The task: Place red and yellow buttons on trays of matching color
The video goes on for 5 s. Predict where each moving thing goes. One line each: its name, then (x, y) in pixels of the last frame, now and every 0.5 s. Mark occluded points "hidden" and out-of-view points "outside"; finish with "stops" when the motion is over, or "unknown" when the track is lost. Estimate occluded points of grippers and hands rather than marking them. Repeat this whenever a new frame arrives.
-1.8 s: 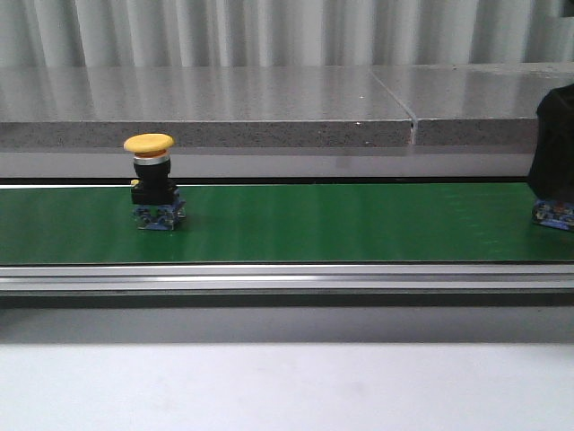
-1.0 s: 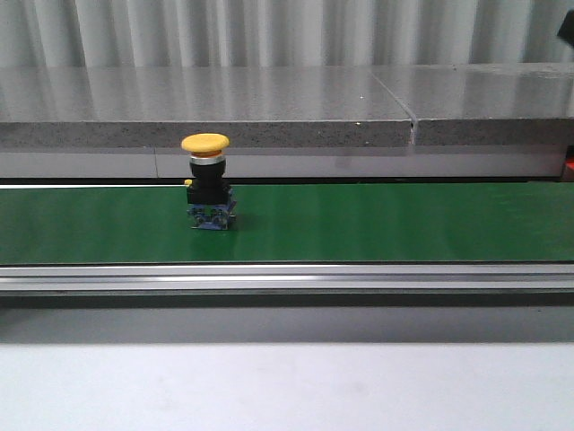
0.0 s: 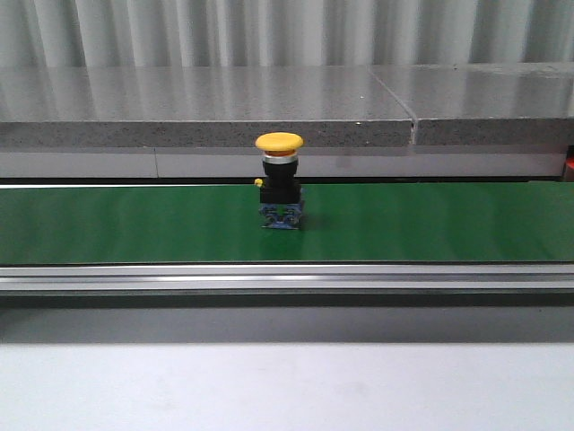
yellow push button: (280, 181) (317, 181) (352, 180) (386, 180) (420, 179) (454, 179) (492, 178) (529, 178) (556, 178) (567, 180) hidden

